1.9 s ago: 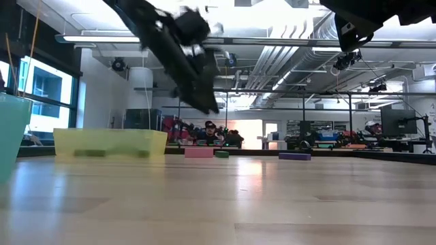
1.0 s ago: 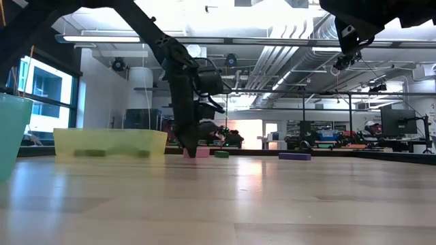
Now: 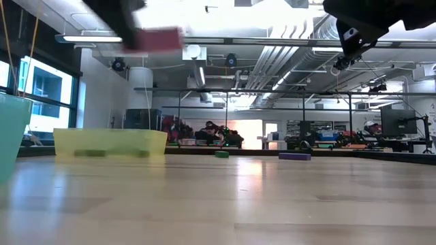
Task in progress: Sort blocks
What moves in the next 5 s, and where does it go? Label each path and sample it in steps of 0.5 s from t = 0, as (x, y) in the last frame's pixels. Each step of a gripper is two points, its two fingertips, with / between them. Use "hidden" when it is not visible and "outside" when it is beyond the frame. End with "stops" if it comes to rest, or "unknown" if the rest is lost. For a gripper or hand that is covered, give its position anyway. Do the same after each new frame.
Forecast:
robot's left gripper: (152, 57)/(150, 56) outside outside outside outside outside (216, 38)/(231, 28) (223, 113)/(238, 112) (215, 142)/(228, 142) (213, 147)/(227, 147) (225, 138)/(235, 138)
robot's right gripper: outside/(327, 7) outside/(329, 6) outside/(329, 6) outside/(329, 5) outside/(328, 2) outside outside outside/(324, 2) outside/(325, 7) stops

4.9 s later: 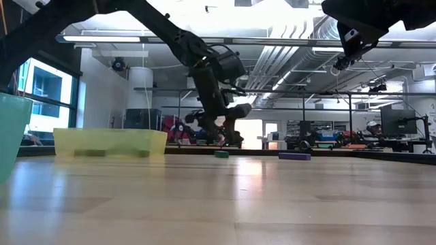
robot's left gripper: (219, 140)/(231, 140) (226, 144)/(227, 144) (218, 148)/(218, 148) (219, 148)/(219, 148) (220, 150)/(220, 150) (207, 153)/(207, 153) (208, 143)/(209, 143) (209, 148)/(220, 148) (222, 145)/(234, 143) (220, 150)/(231, 149) (222, 151)/(229, 149)
robot's right gripper: outside/(326, 8) outside/(326, 9) outside/(326, 10) outside/(327, 16) (344, 1)/(328, 20) (341, 3)/(326, 22) (341, 9)/(326, 27) (342, 11)/(326, 29) (343, 16)/(327, 33) (342, 16)/(327, 32) (353, 11)/(335, 30)

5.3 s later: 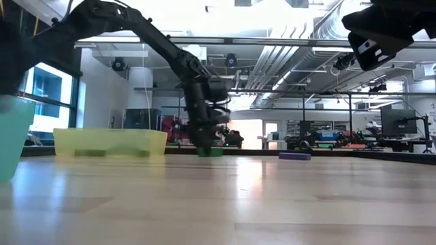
green block: (211, 152) (201, 141) (174, 142) (146, 144) (121, 147) (119, 149) stops
purple block: (295, 157) (295, 157) (295, 157) (295, 157) (295, 157) (295, 157) (295, 156) (295, 156) (295, 156) (288, 124) hidden
robot's left gripper: (205, 155)/(209, 154) (192, 150)/(193, 150) (156, 84)/(156, 85) (109, 127)/(110, 127) (112, 141)/(119, 142) (114, 97)/(123, 94) (144, 49)/(151, 41) (167, 29)/(171, 15) (172, 16)/outside (156, 30)/(166, 15) (157, 34)/(168, 20)
robot's right gripper: (367, 4)/(346, 25) (365, 6)/(345, 25) (365, 13)/(345, 33) (353, 28)/(337, 44) (323, 34)/(314, 48) (276, 59)/(276, 66) (290, 122)/(296, 121) (300, 154)/(309, 151) (302, 163)/(306, 162) (293, 128)/(295, 127) outside/(423, 16)

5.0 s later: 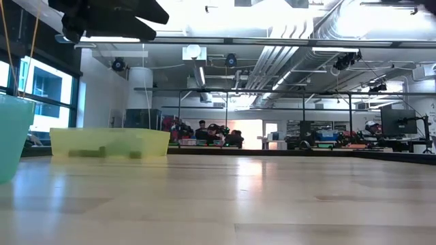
robot's left gripper: (157, 34)/(168, 20) (159, 35)/(170, 22) (189, 43)/(201, 27) (231, 13)/outside (167, 52)/(166, 41) (141, 62)/(140, 56) (128, 41)/(124, 36) (109, 46)/(107, 44) (103, 63)/(103, 63) stops
robot's right gripper: outside/(423, 16) outside outside (413, 62)/(374, 74) (361, 22)/(345, 39) (368, 27)/(351, 41) (375, 37)/(357, 50) (355, 53)/(344, 63) (342, 76)/(336, 83) stops

